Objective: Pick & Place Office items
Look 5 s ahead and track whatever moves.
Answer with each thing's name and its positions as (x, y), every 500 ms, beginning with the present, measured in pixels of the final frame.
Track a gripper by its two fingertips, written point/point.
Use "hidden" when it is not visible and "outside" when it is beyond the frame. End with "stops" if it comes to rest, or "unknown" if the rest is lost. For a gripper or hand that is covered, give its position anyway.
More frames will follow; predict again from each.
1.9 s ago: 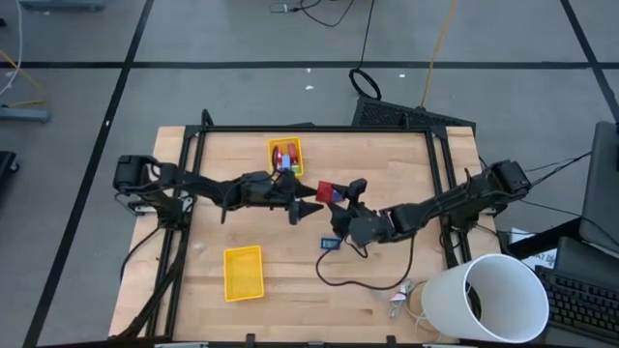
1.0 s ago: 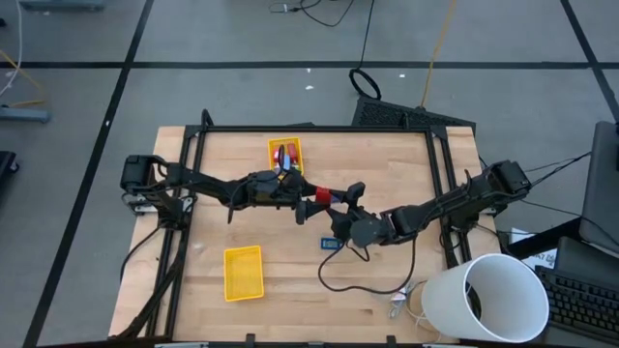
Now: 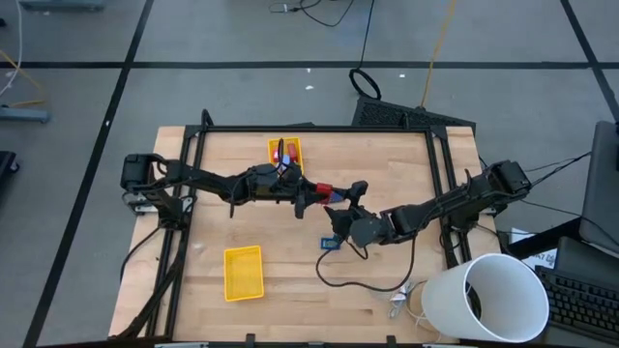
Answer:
red box: (324, 193) (320, 184) (300, 164) (291, 162) (282, 159) (283, 161) stops
black box: hidden (364, 240) (364, 240) (364, 240) (364, 240) (364, 240) (364, 240) (363, 240) (359, 238) (344, 217) (342, 196)
robot's left gripper: (326, 188)/(328, 193) (323, 180)/(325, 185) (303, 162)/(306, 165) (284, 150)/(289, 151) (279, 151)/(286, 153) (281, 151)/(288, 154) (288, 154)/(293, 157) (289, 155)/(294, 159) (290, 157)/(295, 160) (295, 164)/(300, 172) (308, 180)/(311, 197)
robot's right gripper: (325, 207)/(331, 190) (325, 221)/(329, 200) (342, 227)/(344, 207) (346, 221)/(349, 201) (346, 219)/(349, 200) (353, 230)/(354, 211) (369, 242)/(367, 225) (368, 248)/(365, 233) (366, 246)/(364, 237) (344, 217)/(344, 208) (342, 199)/(345, 191)

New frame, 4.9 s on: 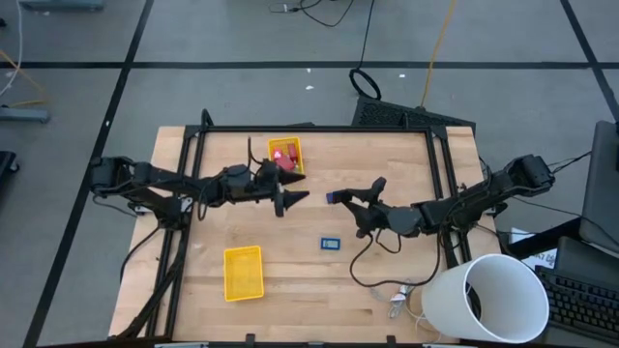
black box: (341, 196) (342, 194) (343, 192) (342, 193) (332, 196) (321, 199) (296, 221) (260, 257) (241, 275) (246, 271) (248, 272)
robot's left gripper: (305, 177)/(309, 192) (318, 186)/(324, 203) (338, 186)/(346, 202) (340, 186)/(345, 197) (341, 190)/(343, 193) (328, 187)/(329, 190) (287, 234)/(287, 238) (242, 272)/(242, 275) (237, 270)/(237, 275) (238, 264)/(241, 276) (259, 250)/(256, 264)
robot's right gripper: (342, 199)/(345, 191) (343, 197)/(346, 189) (345, 195)/(348, 187) (345, 196)/(348, 188) (342, 200)/(346, 191) (350, 204)/(355, 192) (359, 207)/(363, 195) (359, 206)/(363, 193) (359, 206)/(363, 194) (356, 206)/(361, 194) (341, 205)/(345, 190)

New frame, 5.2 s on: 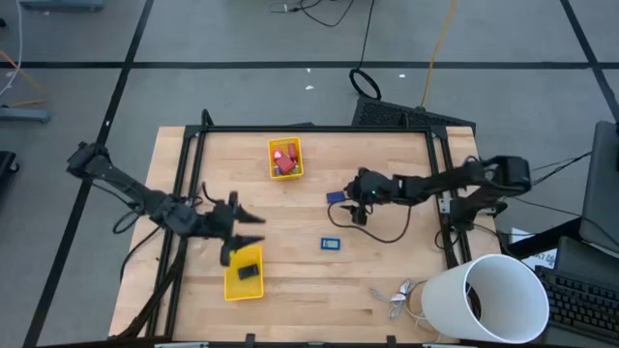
dark violet box: (336, 197) (336, 197) (334, 202) (335, 207) (335, 217) (336, 221) (336, 211) stops
robot's left gripper: (266, 224)/(265, 239) (273, 196)/(275, 209) (283, 192)/(288, 206) (285, 192)/(288, 204) (285, 193)/(288, 204) (290, 190)/(298, 201) (308, 189)/(315, 199) (329, 200)/(334, 212) (333, 202)/(337, 212) stops
robot's right gripper: (340, 205)/(342, 190) (338, 205)/(338, 191) (337, 211)/(337, 202) (337, 213)/(337, 205) (339, 225)/(336, 216) (338, 226)/(337, 215) (338, 214)/(339, 203) stops

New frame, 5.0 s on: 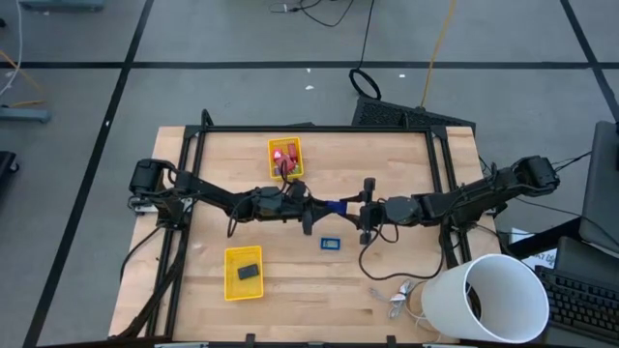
dark violet box: (337, 208) (327, 213) (300, 244) (267, 278) (247, 271) (243, 268) (245, 274) (248, 280) (250, 285) stops
blue box with label: (330, 244) (330, 244) (330, 244) (330, 244) (330, 244) (330, 244) (329, 245) (328, 246) (327, 244) (326, 229) (323, 217)
robot's left gripper: (334, 206)/(335, 209) (327, 205)/(328, 208) (297, 245)/(297, 249) (266, 278)/(265, 283) (243, 268)/(243, 272) (241, 262)/(241, 267) (245, 264)/(243, 272) (251, 255)/(248, 266) (258, 238)/(257, 246) (262, 227)/(261, 236) (273, 206)/(277, 215)
robot's right gripper: (338, 212)/(339, 201) (342, 212)/(344, 199) (348, 209)/(350, 196) (348, 209)/(350, 197) (348, 210)/(350, 197) (346, 213)/(348, 201) (335, 244)/(335, 226) (336, 257)/(335, 240) (334, 249)/(334, 239) (333, 235)/(334, 226) (328, 223)/(328, 214)

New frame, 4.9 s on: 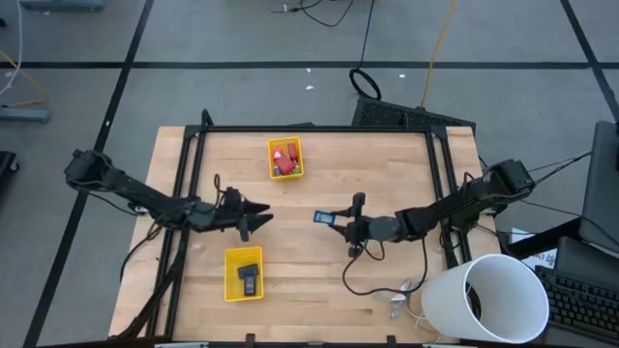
blue box with label: (324, 217) (319, 217) (317, 217) (317, 217) (317, 217) (316, 217) (271, 257) (249, 271) (242, 276) (239, 285) (239, 285)
robot's left gripper: (270, 208)/(273, 217) (284, 206)/(288, 216) (309, 208)/(314, 222) (314, 212)/(318, 226) (315, 215)/(317, 222) (315, 215)/(315, 218) (277, 251)/(277, 254) (241, 272)/(241, 275) (235, 272)/(235, 281) (245, 225)/(243, 240) (245, 202)/(243, 215)
robot's right gripper: (329, 224)/(330, 214) (324, 223)/(325, 213) (322, 223)/(323, 213) (322, 223)/(323, 213) (322, 223)/(323, 213) (323, 226)/(325, 214) (347, 215)/(350, 204) (362, 200)/(365, 190) (363, 205)/(366, 195) (376, 204)/(379, 194) (387, 209)/(388, 198)

